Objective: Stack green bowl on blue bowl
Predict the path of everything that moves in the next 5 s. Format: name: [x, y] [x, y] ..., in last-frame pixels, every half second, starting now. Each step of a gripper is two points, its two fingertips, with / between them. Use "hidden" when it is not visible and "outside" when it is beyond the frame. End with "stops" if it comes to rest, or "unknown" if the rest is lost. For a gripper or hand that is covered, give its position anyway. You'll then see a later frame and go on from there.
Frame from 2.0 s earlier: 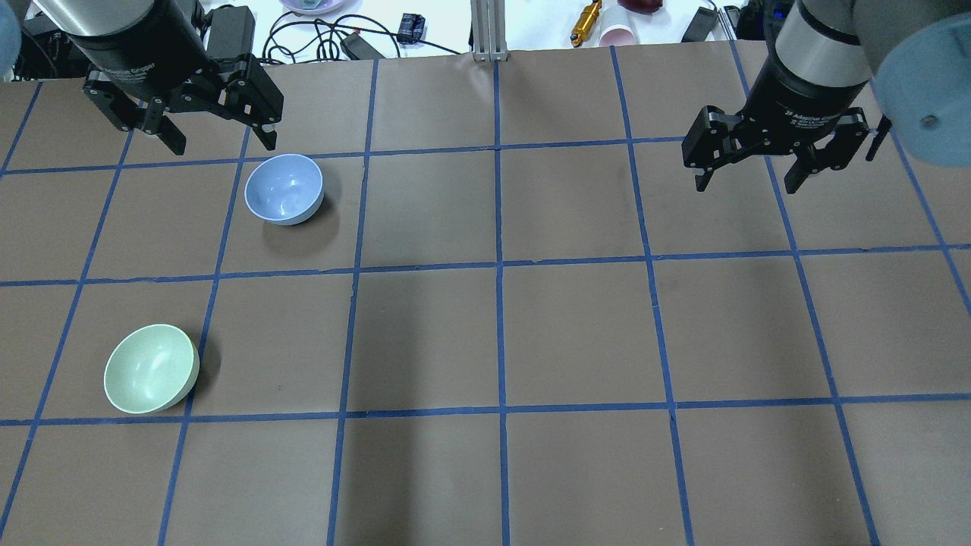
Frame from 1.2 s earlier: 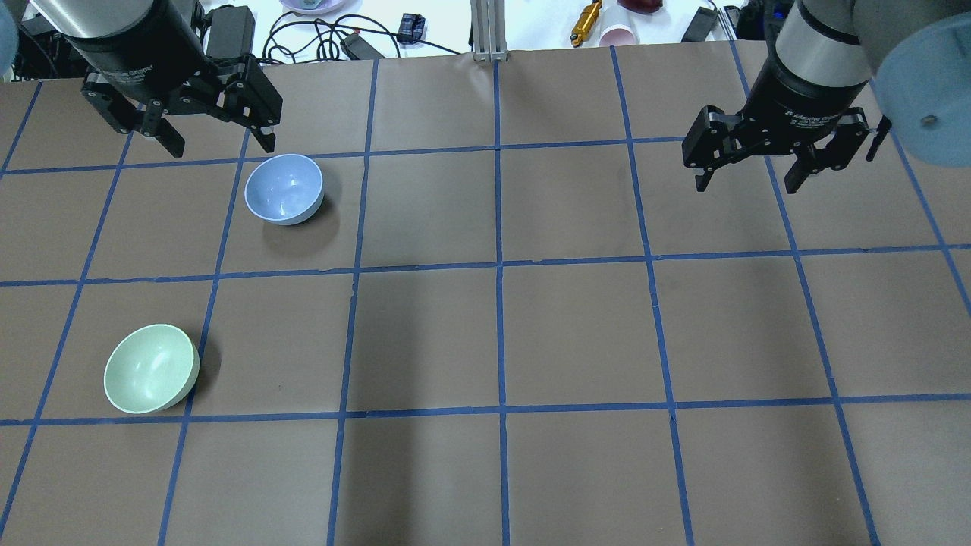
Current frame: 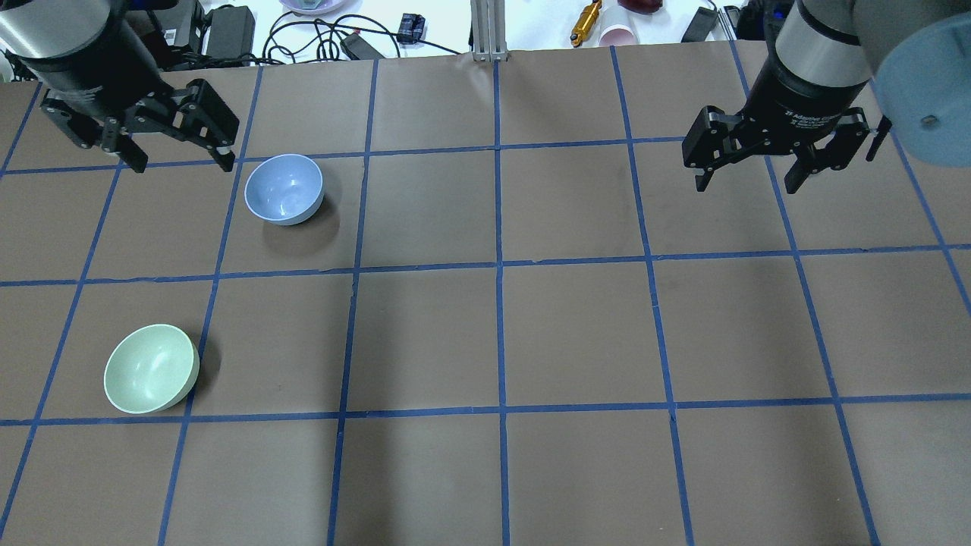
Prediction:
robot's left gripper: [123, 183]/[200, 182] [62, 235]/[132, 230] [41, 289]/[99, 283] [62, 343]/[113, 337] [88, 363]/[132, 357] [105, 377]/[146, 370] [117, 385]/[157, 379] [121, 387]/[161, 381] [135, 385]/[160, 382] [142, 385]/[151, 384] [136, 380]/[144, 380]

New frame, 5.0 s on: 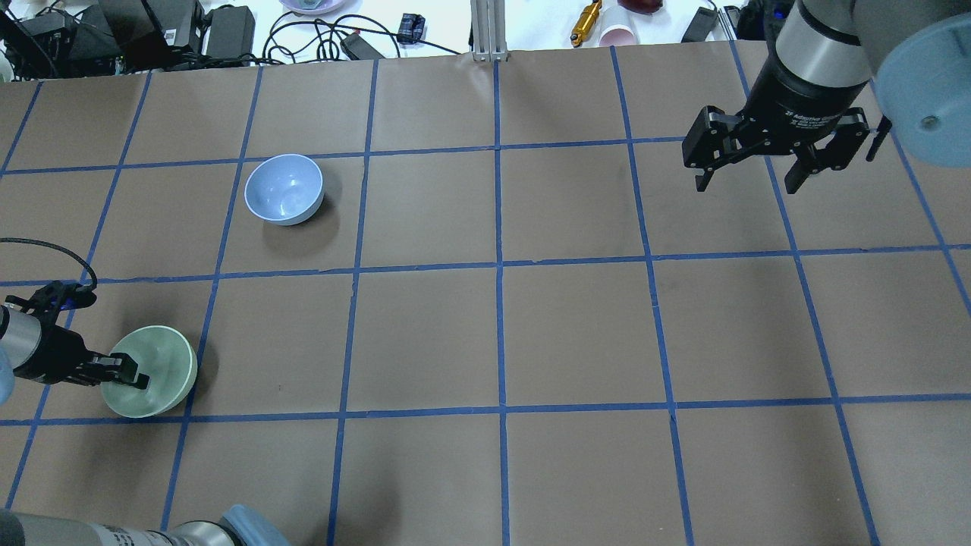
green bowl: [149, 372] [140, 363] [123, 325] [123, 256] [169, 191] [216, 158] [239, 153] [262, 149] [268, 156] [277, 176] [279, 182]
robot's left gripper: [135, 380]/[143, 379] [124, 371]/[130, 371] [99, 341]/[103, 340] [101, 270]/[106, 268] [154, 213]/[158, 211] [208, 170]/[212, 167] [241, 160]/[245, 158] [248, 168]/[252, 166] [253, 179]/[257, 177] [244, 182]/[263, 170] [216, 168]/[256, 148]

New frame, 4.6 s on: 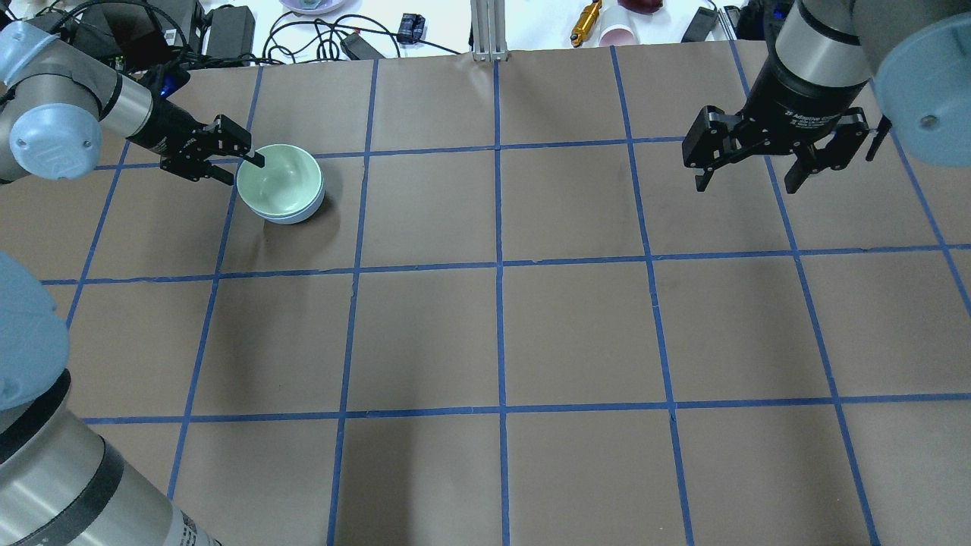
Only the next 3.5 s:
robot's left gripper: [237, 179]/[262, 163] [214, 162]/[258, 143] [213, 136]/[274, 125] [204, 135]/[278, 130] [202, 152]/[282, 147] [199, 166]/[281, 163] stops

